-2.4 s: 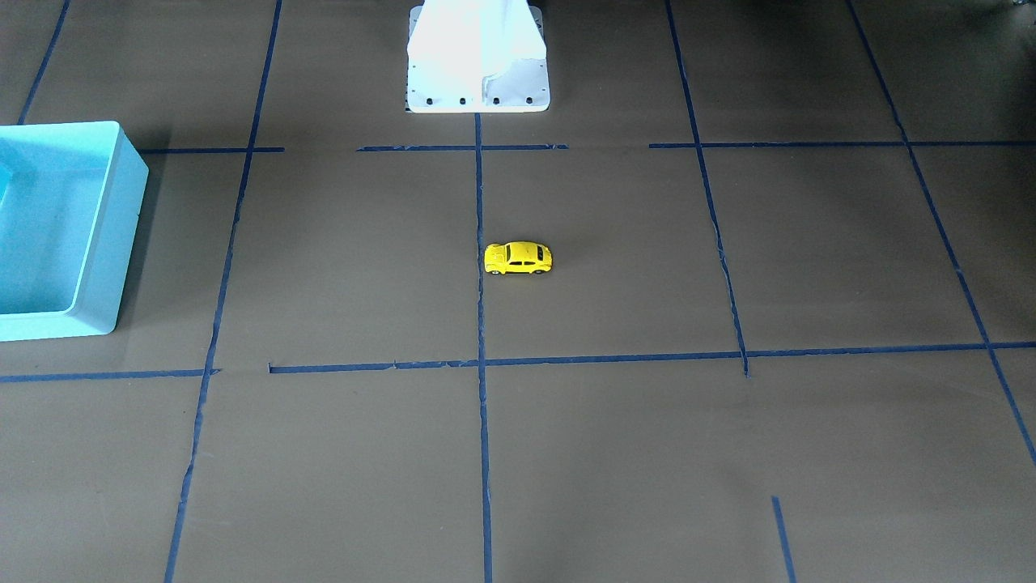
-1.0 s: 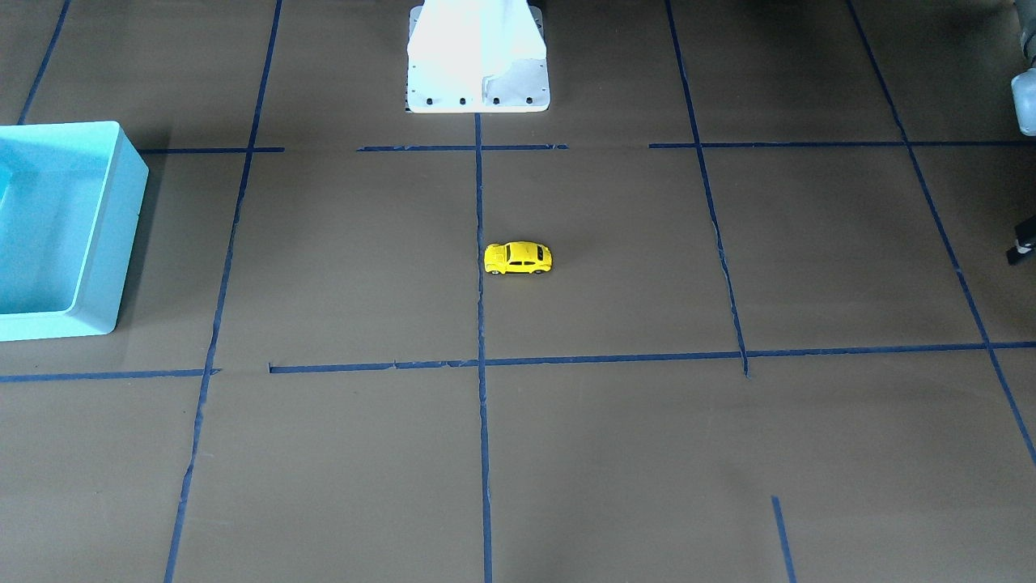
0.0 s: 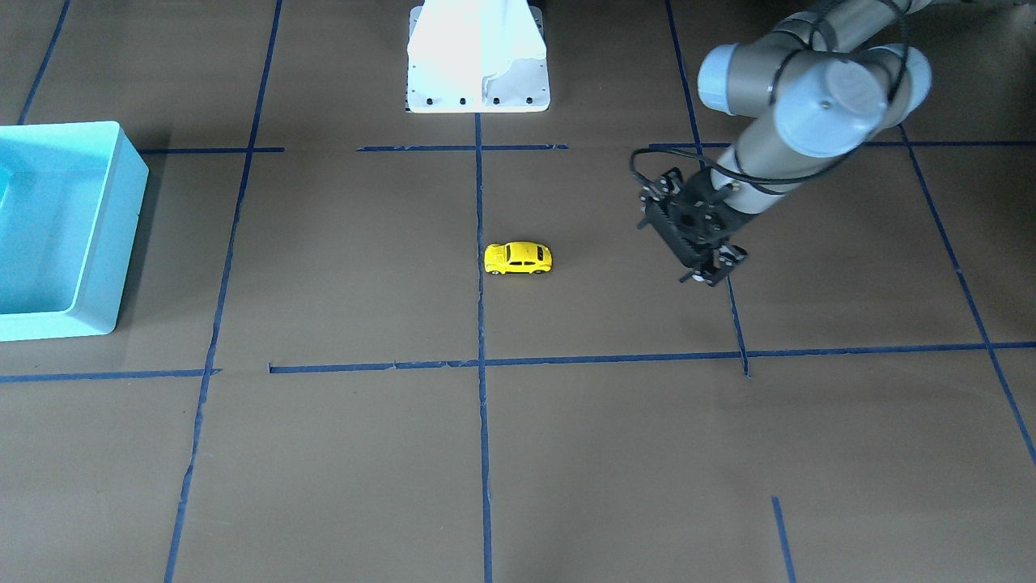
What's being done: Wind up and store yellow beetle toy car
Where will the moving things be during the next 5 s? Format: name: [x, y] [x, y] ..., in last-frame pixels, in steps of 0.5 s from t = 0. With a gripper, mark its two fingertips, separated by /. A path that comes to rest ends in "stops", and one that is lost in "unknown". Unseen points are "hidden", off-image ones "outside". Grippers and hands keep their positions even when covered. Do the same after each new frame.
robot's left gripper: [679, 277]/[641, 228] [535, 261]/[509, 209] [483, 270]/[474, 217] [477, 272]/[481, 221] [492, 283]/[497, 235] [494, 280]/[499, 234] [497, 278]/[501, 232] [500, 278]/[503, 234] [502, 277]/[505, 239] [499, 275]/[501, 249] [484, 279]/[486, 252]

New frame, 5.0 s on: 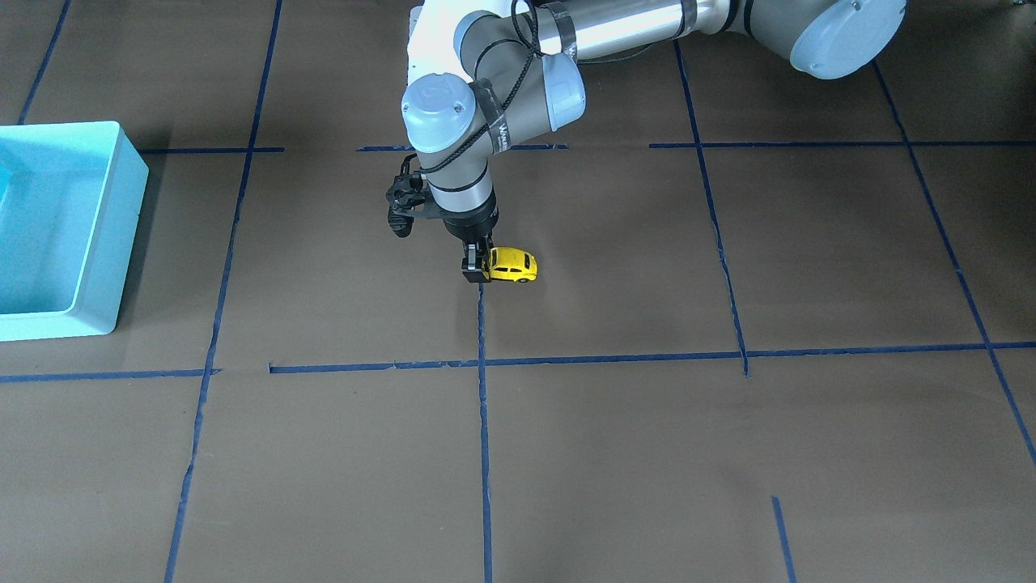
yellow beetle toy car: [503, 264] [485, 262] [484, 267] [482, 267] [479, 267] [478, 267] [481, 268] [483, 269] [488, 269] [495, 269] [504, 269]
robot's left gripper: [485, 279]/[487, 252] [468, 277]/[470, 249] [467, 280]/[470, 254] [466, 287]/[469, 261] [464, 281]/[466, 255] [459, 280]/[462, 254] [462, 281]/[465, 255] [467, 282]/[469, 257] [470, 282]/[473, 257] [476, 283]/[478, 258] [485, 284]/[487, 259]

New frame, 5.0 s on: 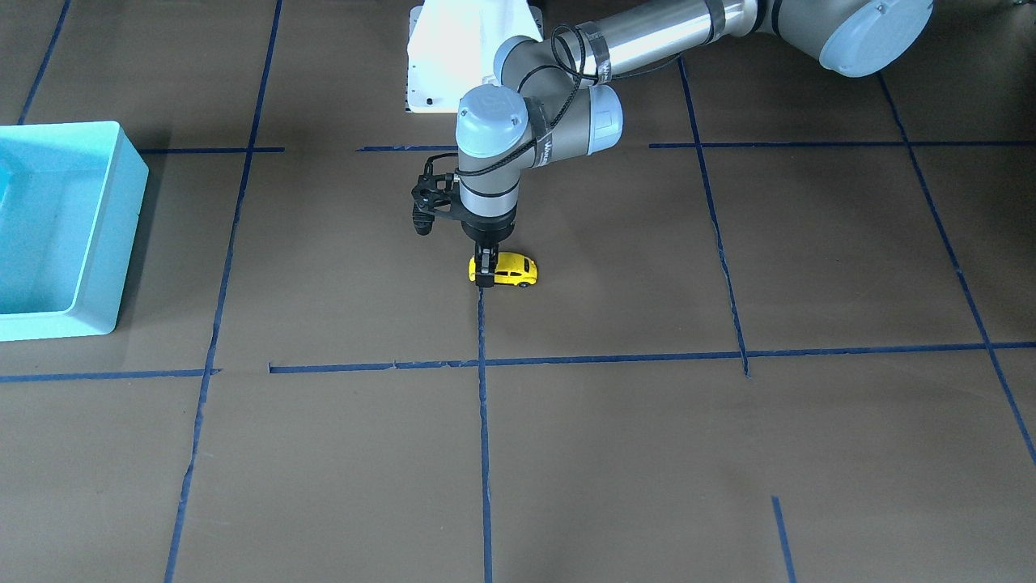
yellow beetle toy car: [503, 269] [514, 266] [524, 266] [533, 267] [541, 267] [549, 266] [468, 265] [370, 264] [271, 263] [213, 262] [168, 262]
robot's left gripper: [485, 284]/[487, 259] [497, 282]/[498, 257] [505, 281]/[506, 256] [515, 283]/[516, 258] [522, 284]/[523, 259] [530, 282]/[531, 257] [533, 282]/[534, 255] [533, 287]/[535, 242] [534, 286]/[535, 241] [534, 287]/[536, 242] [557, 294]/[555, 248]

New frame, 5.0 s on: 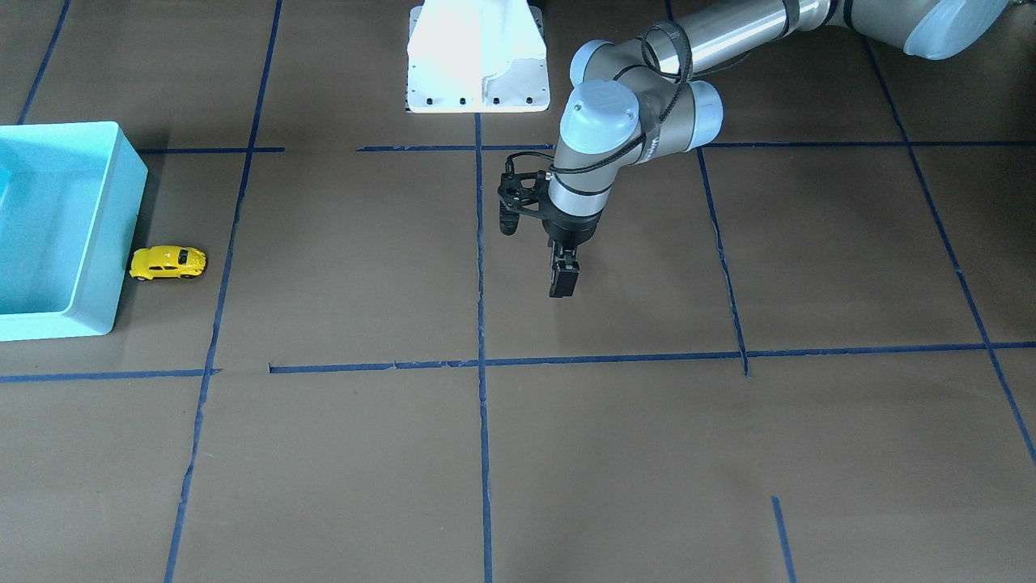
robot's left gripper: [555, 294]/[554, 248] [647, 317]/[633, 265] [838, 327]/[798, 274] [1022, 291]/[961, 257] outside/[1032, 252] outside outside stops
robot's right gripper: outside outside outside outside [98, 223]/[34, 265] [182, 216]/[145, 264] [195, 214]/[176, 263] [194, 215]/[180, 263] [185, 221]/[172, 268] [179, 228]/[166, 274] [178, 235]/[167, 275]

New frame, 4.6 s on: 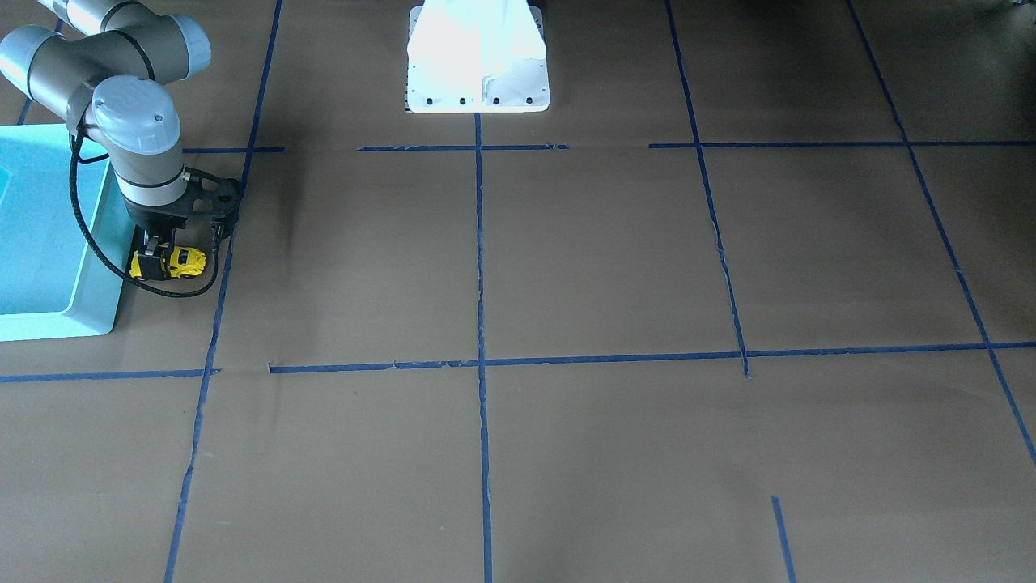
yellow beetle toy car: [168, 262] [168, 261] [152, 242] [113, 213] [49, 194] [34, 206] [19, 218] [14, 228] [20, 235] [27, 240] [34, 241]
robot's right gripper: [178, 229]/[166, 275] [177, 238]/[168, 274] [171, 242]/[164, 265] [126, 197]/[115, 221] [54, 181]/[46, 206] [22, 201]/[14, 225] [17, 208]/[9, 232] [19, 215]/[11, 238] [25, 224]/[17, 247] [31, 229]/[23, 252] [38, 228]/[30, 253]

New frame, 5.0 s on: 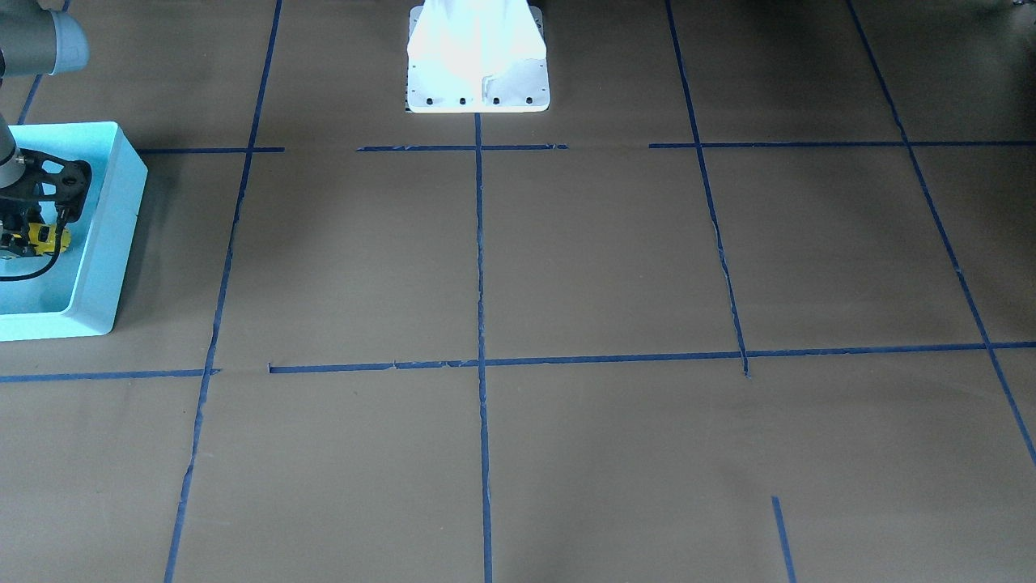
robot's right gripper: [38, 228]/[30, 253] [49, 217]/[36, 259] [20, 194]/outside outside outside outside outside outside outside outside outside

